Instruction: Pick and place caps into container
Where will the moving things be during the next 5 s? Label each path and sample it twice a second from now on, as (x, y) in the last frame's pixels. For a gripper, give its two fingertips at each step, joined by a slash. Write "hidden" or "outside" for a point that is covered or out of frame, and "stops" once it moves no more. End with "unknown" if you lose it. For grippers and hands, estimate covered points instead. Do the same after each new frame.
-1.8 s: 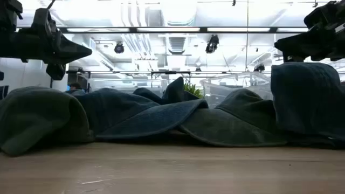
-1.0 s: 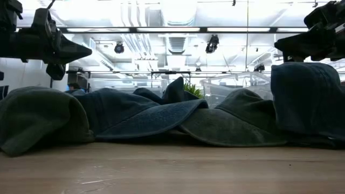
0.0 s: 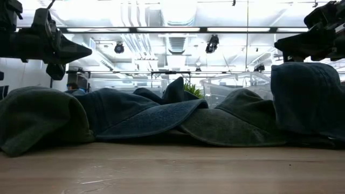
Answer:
robot's left gripper: (90, 56)/(90, 56) (90, 56)/(90, 56) (90, 55)/(90, 55) (90, 40)/(90, 40) (86, 50)/(86, 50) (89, 23)/(89, 23) (110, 5)/(110, 5) (122, 10)/(122, 10) stops
robot's right gripper: (278, 42)/(276, 43) (278, 41)/(276, 43) (271, 47)/(270, 49) (264, 52)/(264, 54) (264, 43)/(264, 46) (267, 21)/(266, 24) (253, 3)/(253, 6) (268, 5)/(267, 16) outside/(257, 25) (279, 33)/(247, 60) (291, 44)/(259, 75)

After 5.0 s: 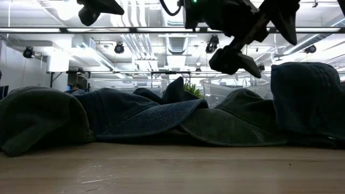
blue denim cap: (312, 103) (293, 85) (273, 66) (254, 47) (248, 45) (241, 42) (237, 43) (241, 61) (240, 72) (239, 78) (243, 86)
robot's right gripper: (291, 44)/(259, 75) (320, 71)/(286, 98) (311, 64)/(308, 66) outside outside (223, 6)/(224, 7) (229, 23)/(230, 24) (234, 43)/(234, 43) (230, 56)/(230, 57) (227, 62)/(228, 62) (230, 74)/(231, 74)

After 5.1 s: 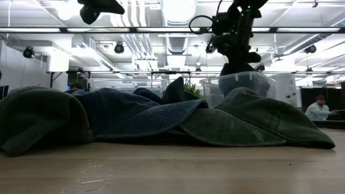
blue denim cap: (244, 88) (245, 91) (246, 92) stops
robot's left gripper: (122, 11)/(122, 11) (122, 11)/(122, 11) (122, 11)/(122, 11) (122, 12)/(122, 12) (122, 12)/(122, 12) (121, 12)/(121, 12) (125, 24)/(125, 24) (132, 50)/(134, 44) (137, 74)/(134, 65) (137, 93)/(132, 87) (136, 113)/(130, 112)
robot's right gripper: (231, 75)/(232, 76) (232, 78)/(233, 78) (244, 91)/(245, 91) (239, 82)/(245, 84) (236, 50)/(244, 55) (236, 4)/(238, 9) (236, 5)/(236, 6) (235, 13)/(234, 13) (228, 11)/(228, 12) stops

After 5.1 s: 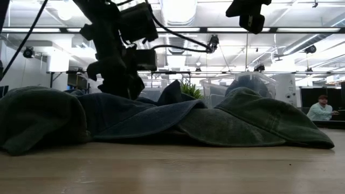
dark navy cap: (164, 108) (164, 108) (165, 93) (164, 85) (165, 89) (167, 98) (165, 96) (157, 81) (142, 51) (151, 38) (153, 28)
blue denim cap: (128, 117) (127, 117) (125, 109) (122, 99) (121, 107) (122, 109) stops
olive green cap: (254, 120) (254, 120) (254, 120) (253, 120) (256, 120) (261, 120) (262, 120) (267, 120) stops
robot's left gripper: (135, 117)/(129, 116) (135, 117)/(132, 116) (137, 90)/(137, 90) (139, 78)/(139, 78) (136, 83)/(136, 82) (137, 83)/(138, 79) (131, 89)/(131, 89) (139, 58)/(139, 58) (145, 8)/(145, 8) outside outside
robot's right gripper: (228, 13)/(228, 14) (228, 13)/(228, 14) (228, 13)/(228, 14) (228, 13)/(228, 13) (228, 13)/(228, 13) (228, 13)/(228, 13) (228, 13)/(228, 13) (230, 10)/(230, 11) (230, 10)/(230, 10) outside outside

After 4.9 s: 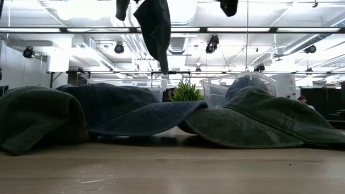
dark navy cap: (154, 28) (150, 28) (150, 23) (150, 19) (151, 15) (154, 13) (157, 12) (168, 12) (197, 10) (227, 11) (235, 23)
robot's right gripper: outside outside/(170, 3) outside/(167, 3) outside/(165, 4) outside/(166, 4) outside/(173, 2) outside (175, 2)/(175, 2) outside outside (234, 11)/(234, 11)

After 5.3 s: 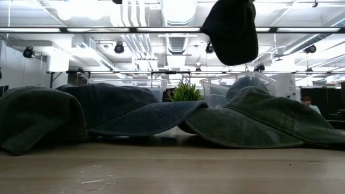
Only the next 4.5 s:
dark navy cap: (231, 30) (234, 47) (236, 63) (238, 74) (238, 81) (238, 74) (241, 74) (239, 82) (236, 93) (234, 97)
robot's right gripper: (233, 16)/(233, 16) (234, 32)/(234, 32) (233, 48)/(233, 48) (234, 65)/(234, 65) (237, 74)/(237, 74) (237, 64)/(237, 64) (243, 63)/(243, 63) (235, 74)/(235, 74) (231, 95)/(231, 95) (226, 99)/(226, 99)

